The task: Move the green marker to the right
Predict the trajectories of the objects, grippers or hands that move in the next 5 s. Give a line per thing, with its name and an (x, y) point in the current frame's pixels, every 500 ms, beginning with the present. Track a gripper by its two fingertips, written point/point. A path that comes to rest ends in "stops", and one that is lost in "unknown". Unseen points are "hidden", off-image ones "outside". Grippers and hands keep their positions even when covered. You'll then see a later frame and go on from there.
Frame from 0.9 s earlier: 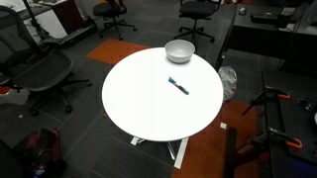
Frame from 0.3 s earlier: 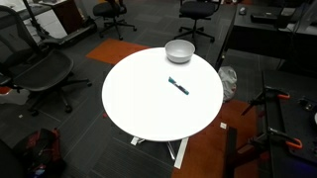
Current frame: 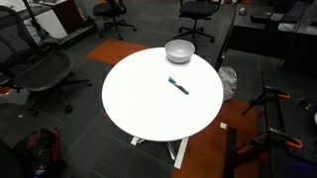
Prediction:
gripper: (270, 23)/(268, 31) (247, 35)/(238, 46) (231, 47)/(218, 59) (217, 55)/(203, 66) (203, 61)/(188, 72) (191, 68)/(177, 77) (186, 70)/(171, 79) (182, 72)/(168, 81) (181, 77)/(168, 85) (176, 81)/(170, 85) (173, 81)/(170, 82)

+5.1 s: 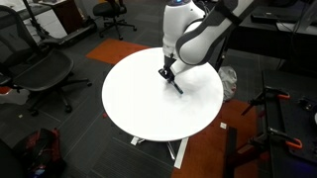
green marker: (174, 85) (177, 73) (182, 67) (188, 66) (191, 68) (190, 71) stops
gripper: (172, 80)/(170, 81) (173, 68)/(170, 70) (177, 62)/(175, 65) (182, 62)/(181, 64) (186, 65)/(184, 67) (188, 64)/(183, 70) (189, 59)/(182, 70) (192, 51)/(186, 62) (199, 40)/(193, 52) (208, 30)/(202, 44) (217, 24)/(211, 37)

